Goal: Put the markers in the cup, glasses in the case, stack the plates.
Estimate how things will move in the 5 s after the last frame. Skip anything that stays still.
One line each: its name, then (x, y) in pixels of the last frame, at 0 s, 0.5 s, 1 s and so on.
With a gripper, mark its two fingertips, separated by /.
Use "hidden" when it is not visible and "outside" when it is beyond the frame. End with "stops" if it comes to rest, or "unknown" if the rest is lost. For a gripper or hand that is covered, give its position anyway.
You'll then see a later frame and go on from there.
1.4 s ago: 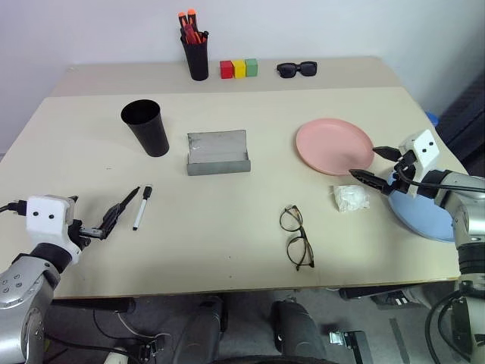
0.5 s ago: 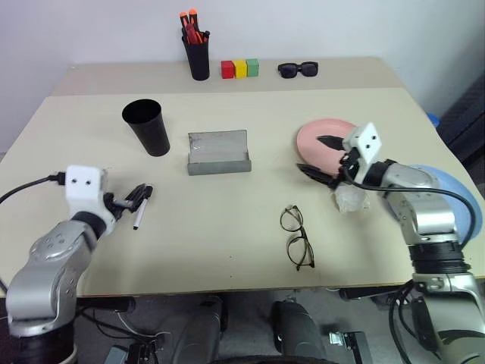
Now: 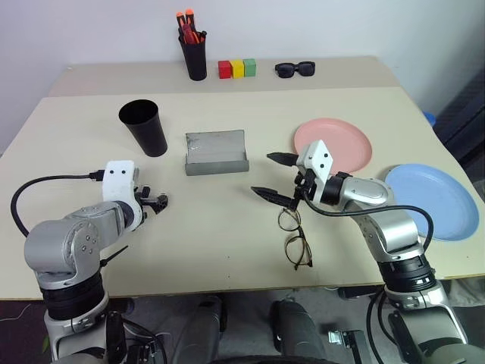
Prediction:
white marker with black cap: (142, 207) (138, 173) (133, 138) (111, 84) (97, 57) (129, 82) hidden hidden hidden hidden hidden
left gripper: (136, 191)/(164, 199) (134, 166)/(154, 171) (131, 141)/(144, 143) (111, 94)/(118, 93) (100, 66)/(107, 66) (128, 85)/(134, 85) (95, 93)/(130, 83) (68, 159)/(114, 166) (85, 206)/(124, 215) (89, 215)/(126, 223) (103, 218)/(112, 218)
right gripper: (251, 187)/(266, 155) (243, 188)/(258, 155) (235, 188)/(249, 155) (220, 176)/(236, 143) (199, 146)/(224, 116) (200, 149)/(225, 120) (196, 150)/(221, 121) (212, 166)/(231, 134) (223, 221)/(228, 182) (221, 216)/(227, 178) (218, 215)/(226, 178)

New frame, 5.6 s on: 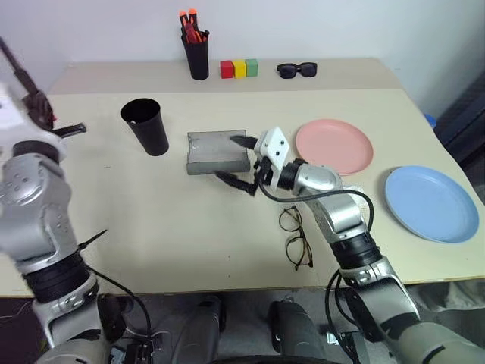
black marker with red cap: (30, 86) (107, 71) hidden hidden hidden hidden hidden hidden hidden hidden hidden
gray glasses case: (217, 152) (217, 152) (217, 152) (217, 152) (217, 152) (217, 152) (214, 157) (218, 196) (219, 199) stops
left gripper: (30, 94)/(41, 92) (107, 78)/(115, 77) (134, 87)/(146, 90) (153, 100)/(174, 111) (173, 113)/(202, 131) (201, 156)/(219, 177) (207, 171)/(214, 177) (202, 212)/(208, 220) (201, 226)/(207, 244) (200, 240)/(207, 268) (201, 237)/(209, 263)
right gripper: (214, 172)/(230, 137) (213, 150)/(235, 120) (224, 155)/(245, 125) (238, 171)/(255, 140) (252, 188)/(265, 155) (264, 194)/(277, 160) (271, 196)/(286, 162) (283, 207)/(294, 176) (289, 221)/(302, 201) (293, 234)/(306, 224) (295, 235)/(299, 231)

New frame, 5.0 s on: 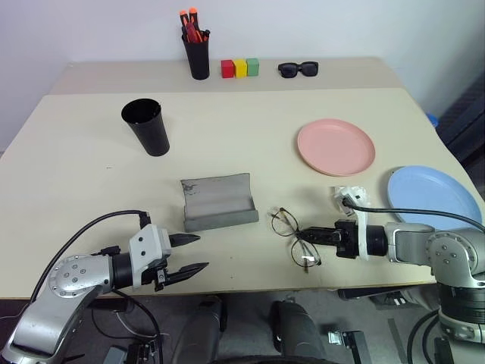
gray glasses case: (219, 202) (219, 202) (219, 202) (219, 202) (219, 202) (219, 202) (218, 209) (221, 218) stops
tortoiseshell eyeglasses: (296, 237) (278, 201) (214, 187) (222, 199) (220, 202) (218, 203) (220, 205) hidden hidden hidden hidden
pink plate: (334, 146) (334, 146) (334, 146) (334, 146) (334, 146) (334, 146) (334, 146) (334, 146) (334, 146) (340, 147) (424, 141)
left gripper: (201, 237)/(209, 263) (177, 214)/(191, 234) (143, 215)/(162, 231) (157, 212)/(174, 230) (149, 200)/(166, 213) (199, 152)/(202, 155) (213, 176)/(217, 179) (214, 208)/(218, 211) (219, 183)/(222, 185) (224, 187)/(227, 190) (251, 194)/(254, 197)
right gripper: (295, 235)/(299, 231) (278, 199)/(282, 195) (214, 184)/(217, 180) (221, 196)/(224, 193) (220, 206)/(221, 171) (254, 212)/(261, 175) (272, 198)/(288, 165) (277, 177)/(296, 149) (301, 177)/(314, 161) (314, 170)/(319, 163) (389, 168)/(396, 162)

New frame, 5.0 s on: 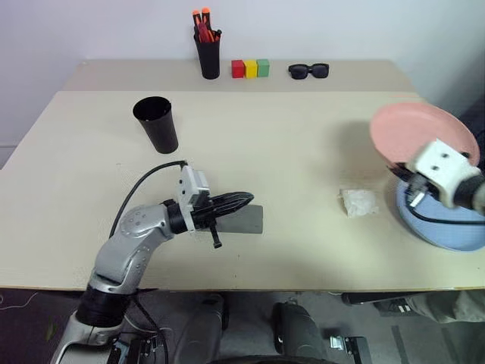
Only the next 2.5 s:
pink plate: (424, 141) (436, 181) (443, 205) stops
crumpled white tissue: (351, 198) (351, 198) (352, 198) (365, 198) (410, 191) hidden
left gripper: (251, 194)/(254, 197) (259, 196)/(262, 200) (264, 197)/(267, 200) (262, 191)/(265, 194) (263, 189)/(267, 192) (186, 173)/(190, 175)
right gripper: (389, 168)/(396, 162) (375, 193)/(390, 173) (353, 209)/(368, 186) (357, 201)/(366, 193) (409, 198)/(424, 189) (344, 176)/(362, 155)

